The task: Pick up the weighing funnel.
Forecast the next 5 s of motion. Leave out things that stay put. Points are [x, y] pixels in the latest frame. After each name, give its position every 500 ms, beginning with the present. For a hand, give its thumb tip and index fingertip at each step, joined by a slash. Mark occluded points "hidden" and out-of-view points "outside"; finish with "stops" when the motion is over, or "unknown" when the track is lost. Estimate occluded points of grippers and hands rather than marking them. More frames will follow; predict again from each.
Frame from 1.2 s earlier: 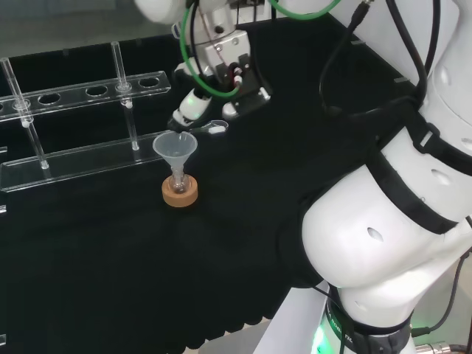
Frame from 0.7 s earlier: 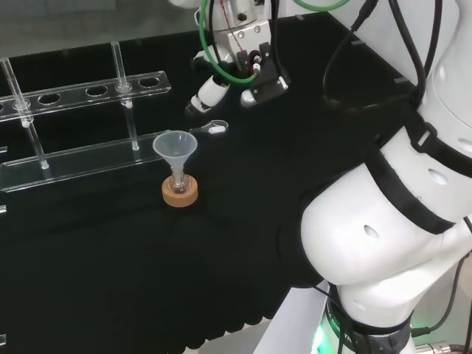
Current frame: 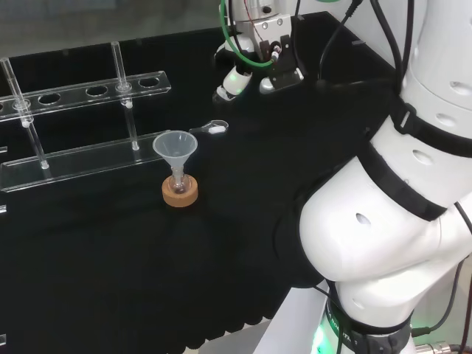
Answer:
white and black robot hand: [217, 100]/[224, 76] [227, 102]/[232, 79] [218, 117]/[222, 93] [210, 128]/[214, 104] [208, 131]/[212, 109] [208, 135]/[211, 113] [207, 137]/[211, 117] [210, 137]/[214, 118] [214, 137]/[217, 118] stops

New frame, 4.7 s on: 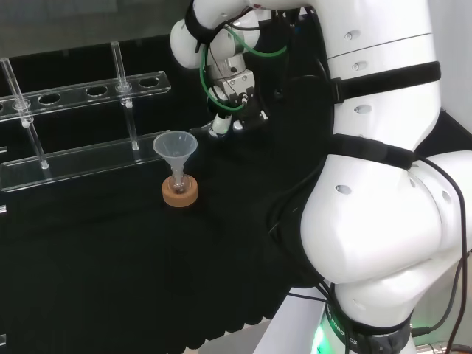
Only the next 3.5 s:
clear glass weighing funnel with white powder: [211, 128] [211, 128] [211, 128] [211, 128] [212, 128] [216, 124] [225, 113] [230, 106]
white and black robot hand: [213, 139]/[217, 120] [213, 139]/[217, 121] [213, 139]/[217, 123] [214, 139]/[217, 124] [215, 139]/[219, 123] [220, 133]/[223, 119] [229, 122]/[233, 108] [235, 115]/[238, 101]

